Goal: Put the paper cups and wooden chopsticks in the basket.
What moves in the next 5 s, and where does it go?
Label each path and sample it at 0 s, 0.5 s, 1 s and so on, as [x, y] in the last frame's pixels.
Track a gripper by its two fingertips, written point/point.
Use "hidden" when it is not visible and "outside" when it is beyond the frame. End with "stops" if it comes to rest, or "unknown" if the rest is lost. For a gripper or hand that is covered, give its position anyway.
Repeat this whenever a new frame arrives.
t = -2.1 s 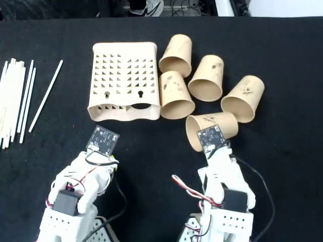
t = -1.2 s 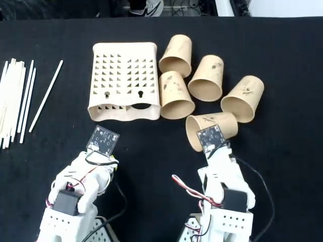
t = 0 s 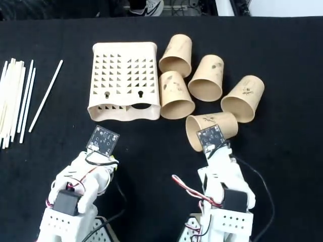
left gripper: [107, 154]/[113, 156] [107, 154]/[113, 156] [107, 154]/[113, 156] [107, 154]/[113, 156] [107, 154]/[113, 156] [107, 154]/[113, 156] [110, 155]/[117, 158] [114, 157]/[121, 160] [110, 150]/[120, 153] [95, 130]/[111, 134] [80, 111]/[102, 114]
right gripper: [210, 153]/[216, 151] [210, 153]/[216, 151] [208, 153]/[214, 151] [202, 152]/[208, 148] [191, 148]/[197, 142] [169, 139]/[174, 130] [168, 139]/[179, 126] [173, 142]/[192, 124] [175, 144]/[199, 123] stops

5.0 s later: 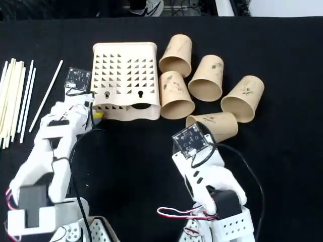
beige plastic basket: [125, 82] [117, 76] [110, 96] [110, 113] [109, 102] [100, 86] stops
brown paper cup: [176, 95] [176, 95] [176, 95] [176, 95] [176, 95] [176, 95] [171, 97] [156, 85] [140, 70] [124, 54] [120, 62]
left gripper: [80, 111]/[102, 114] [80, 104]/[90, 105] [71, 106]/[80, 106] [68, 106]/[79, 105] [70, 97]/[82, 95] [67, 86]/[79, 85] [64, 85]/[79, 84] [47, 93]/[67, 88] [26, 103]/[52, 93] [5, 114]/[37, 98] [8, 116]/[39, 100]
right gripper: [174, 144]/[197, 122] [174, 144]/[197, 122] [191, 131]/[215, 111] [192, 110]/[218, 90] [179, 102]/[203, 77] [177, 104]/[194, 77] [182, 105]/[193, 92] [170, 88]/[180, 79] [154, 67]/[163, 60] [138, 46]/[146, 40] [145, 50]/[156, 38]

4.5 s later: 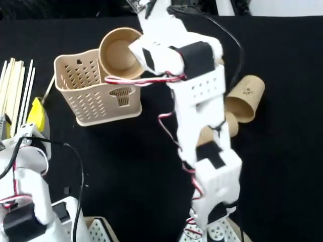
brown paper cup: [124, 54] [120, 62] [118, 68] stops
brown paper cup: [211, 130] [211, 130] [211, 130] [212, 130] [213, 131] [201, 125] [158, 77] [128, 50] [120, 54] [118, 64] [117, 66]
left gripper: [5, 114]/[37, 98] [8, 116]/[39, 100] [12, 118]/[42, 103] [16, 122]/[46, 108] [16, 123]/[47, 109] stops
right gripper: [138, 46]/[146, 40] [145, 50]/[156, 38] [158, 69]/[174, 51] [193, 135]/[213, 111] [203, 140]/[218, 124] [207, 125]/[217, 118] [173, 69]/[184, 65] [143, 41]/[153, 36] [138, 46]/[148, 38] [168, 55]/[181, 41] [193, 77]/[207, 61]

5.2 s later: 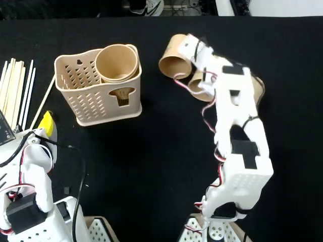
brown paper cup: [207, 79] [205, 82] [212, 67] [173, 68] [152, 68] [138, 66] [127, 64] [121, 64] [117, 64] stops
brown paper cup: [176, 56] [150, 40] [134, 20] [130, 9] hidden hidden hidden hidden hidden hidden hidden
right gripper: [203, 88]/[216, 71] [211, 86]/[221, 76] [223, 71]/[233, 62] [188, 75]/[199, 65] [166, 71]/[176, 61] [149, 64]/[159, 55] [138, 57]/[147, 48] [146, 54]/[158, 42] [163, 58]/[177, 42] [214, 92]/[228, 73] [234, 108]/[247, 92]

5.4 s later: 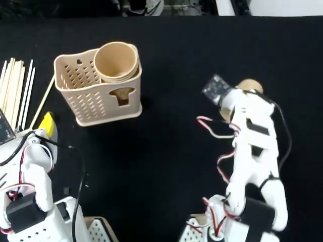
beige plastic basket: [100, 86] [100, 86] [100, 86] [100, 86] [100, 86] [100, 86] [99, 86] [98, 86] [106, 87] [120, 90] [125, 94]
brown paper cup: [118, 68] [118, 68] [118, 68] [118, 68] [118, 68] [118, 68] [117, 68] [116, 68] [123, 69] [137, 71] [142, 78]
brown paper cup: [117, 66] [117, 66] [117, 66] [117, 66] [117, 66] [117, 66] [116, 66] [115, 66] [122, 67] [136, 69] [142, 76]
brown paper cup: [117, 64] [117, 64] [117, 64] [117, 64] [117, 64] [117, 64] [115, 64] [114, 64] [122, 65] [136, 67] [142, 74]
brown paper cup: [241, 101] [220, 94] [141, 56] [116, 54] [114, 58] [115, 60] [114, 61] [113, 61] [121, 62] [136, 65] [141, 71]
left gripper: [19, 126]/[49, 112] [19, 126]/[49, 112] [22, 126]/[53, 112] [23, 127]/[55, 112] [25, 113]/[55, 103] [27, 95]/[56, 91] [39, 87]/[61, 83] [54, 81]/[66, 77] [68, 80]/[77, 77] [83, 83]/[92, 81] [92, 84]/[101, 82]
right gripper: [234, 112]/[245, 102] [225, 93]/[236, 86] [156, 42]/[167, 38] [129, 38]/[138, 31] [167, 54]/[177, 49] [218, 73]/[230, 71] [221, 89]/[233, 88] [212, 104]/[223, 103] [207, 110]/[219, 109] stops

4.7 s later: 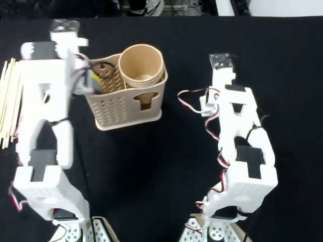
beige plastic basket: [125, 91] [124, 97] [124, 103] [123, 108] stops
brown paper cup: [142, 72] [142, 81] [142, 91] [142, 100] stops
brown paper cup: [142, 70] [142, 79] [142, 89] [142, 98] stops
brown paper cup: [142, 68] [142, 77] [142, 87] [142, 96] stops
brown paper cup: [141, 66] [141, 75] [142, 85] [142, 94] stops
bundle of wooden chopsticks: [13, 102] [13, 102] [13, 102] [13, 102] [13, 102] [13, 102] [13, 102] [13, 102] [13, 96] [21, 78] [40, 72]
left gripper: [89, 85]/[98, 83] [93, 83]/[103, 82] [97, 82]/[107, 80] [101, 81]/[112, 79] [66, 86]/[82, 85] [30, 91]/[53, 90] [3, 96]/[29, 94] [9, 94]/[26, 93] [16, 82]/[28, 78] [22, 66]/[33, 62] [32, 53]/[41, 50]

